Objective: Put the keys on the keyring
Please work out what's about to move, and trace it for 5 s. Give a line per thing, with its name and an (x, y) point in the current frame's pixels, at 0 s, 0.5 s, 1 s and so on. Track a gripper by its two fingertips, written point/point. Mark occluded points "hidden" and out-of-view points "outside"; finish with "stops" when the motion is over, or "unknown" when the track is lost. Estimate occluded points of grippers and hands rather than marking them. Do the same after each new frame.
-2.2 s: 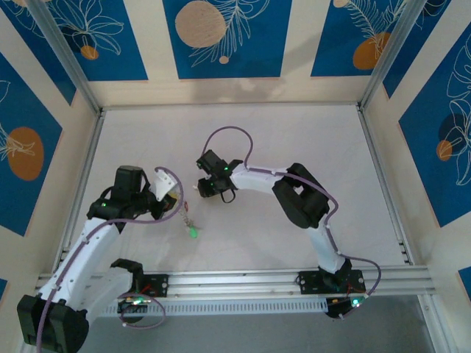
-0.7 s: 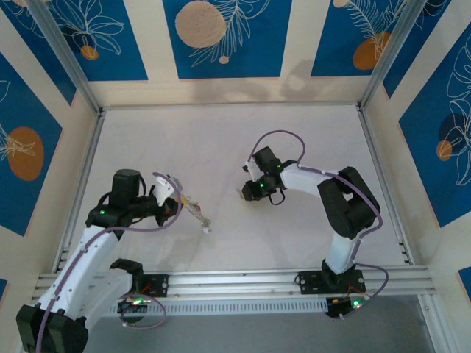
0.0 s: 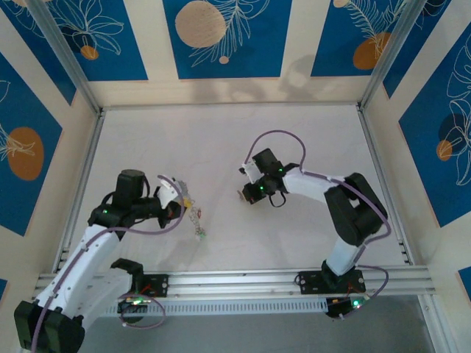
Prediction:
large metal keyring with tagged keys: (191, 209) (200, 212) (204, 211) (205, 211) (206, 212) (207, 212) (207, 211) (206, 210) (205, 208) (208, 210) (213, 214)
key with black tag: (241, 196) (229, 207) (218, 211) (212, 211) (211, 212) (211, 211) (211, 210) (211, 208) (211, 206) (220, 208) (219, 213)
robot's left gripper: (190, 205)/(190, 205) (200, 208)/(200, 208) (202, 206)/(202, 206) (203, 207)/(203, 207) (203, 207)/(203, 207) (203, 208)/(203, 208) (205, 207)/(205, 207) (204, 203)/(204, 203) (203, 202)/(203, 202) (206, 205)/(206, 205) (211, 210)/(211, 210)
robot's right gripper: (245, 195)/(246, 195) (231, 197)/(232, 197) (219, 209)/(219, 209) (211, 206)/(211, 205) (211, 204)/(211, 204) (208, 204)/(209, 204) (207, 201)/(207, 201) (210, 199)/(210, 198) (211, 199)/(213, 198) (218, 204)/(220, 200) (220, 211)/(220, 208)

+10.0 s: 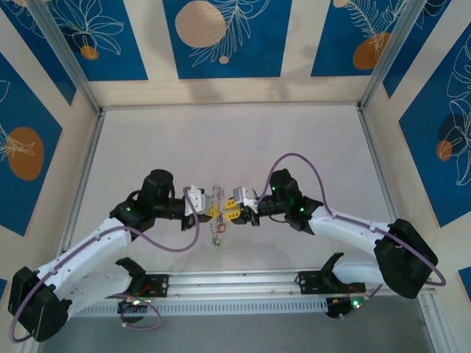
robot's right gripper: (224, 215)/(223, 209) (225, 215)/(225, 209) (224, 212)/(223, 210) (226, 208)/(226, 208) (230, 204)/(230, 203) (230, 211)/(230, 205) (226, 213)/(226, 207) stops

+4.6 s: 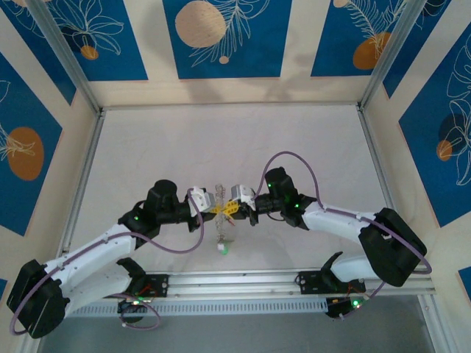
robot's right gripper: (223, 211)/(223, 211) (225, 211)/(225, 210) (225, 213)/(225, 213) (226, 214)/(226, 211) (229, 212)/(229, 207) (228, 209)/(228, 209) (232, 206)/(232, 206) (229, 211)/(229, 211) (228, 213)/(228, 213) (228, 214)/(228, 209) (230, 219)/(229, 211)

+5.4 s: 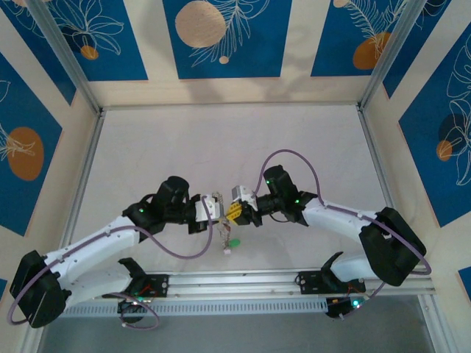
robot's right gripper: (228, 217)/(227, 214) (227, 218)/(227, 217) (226, 217)/(226, 217) (227, 218)/(227, 213) (228, 215)/(227, 209) (227, 212)/(227, 211) (229, 209)/(229, 209) (230, 213)/(230, 212) (230, 215)/(230, 208) (235, 213)/(235, 207) (234, 212)/(234, 212)

